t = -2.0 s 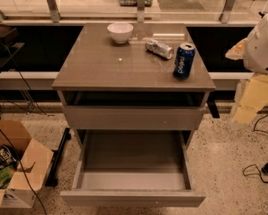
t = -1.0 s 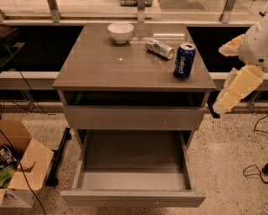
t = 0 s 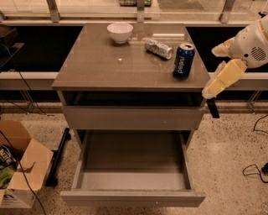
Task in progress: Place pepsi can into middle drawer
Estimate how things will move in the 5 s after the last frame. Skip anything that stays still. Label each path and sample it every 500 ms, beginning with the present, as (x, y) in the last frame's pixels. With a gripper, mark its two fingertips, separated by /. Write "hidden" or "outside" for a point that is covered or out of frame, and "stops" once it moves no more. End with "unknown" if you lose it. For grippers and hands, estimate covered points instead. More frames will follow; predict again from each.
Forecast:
blue pepsi can: (184, 61) (184, 61) (184, 61) (184, 61) (184, 61) (183, 61) (183, 61) (177, 61) (172, 60) (164, 63) (153, 73)
white gripper with yellow fingers: (205, 95)/(213, 51) (200, 94)/(215, 56) (194, 85)/(214, 51) (187, 78)/(209, 47) (180, 75)/(201, 46) (174, 71)/(192, 46) (169, 67)/(184, 45) (165, 63)/(173, 49) (160, 62)/(167, 48) (152, 65)/(160, 50) (141, 76)/(149, 59)

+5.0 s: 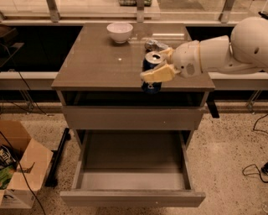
blue pepsi can: (153, 73) (151, 99) (149, 110) (144, 120) (142, 130) (141, 140) (142, 150) (139, 152) (136, 154) (134, 157) (131, 163)
white gripper with yellow fingers: (141, 76)/(149, 59) (139, 103)/(147, 87) (137, 114)/(145, 99) (133, 124)/(141, 109) (131, 134)/(139, 120) (131, 144)/(138, 131) (132, 154)/(139, 142) (130, 156)/(136, 144) (128, 158)/(133, 146) (125, 161)/(131, 149) (124, 167)/(129, 155)

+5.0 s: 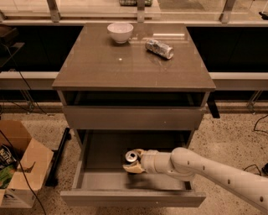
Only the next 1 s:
blue pepsi can: (131, 163) (133, 166) (134, 170)
white gripper with yellow fingers: (124, 167)/(129, 155) (124, 170)/(130, 158) (125, 173)/(131, 162)

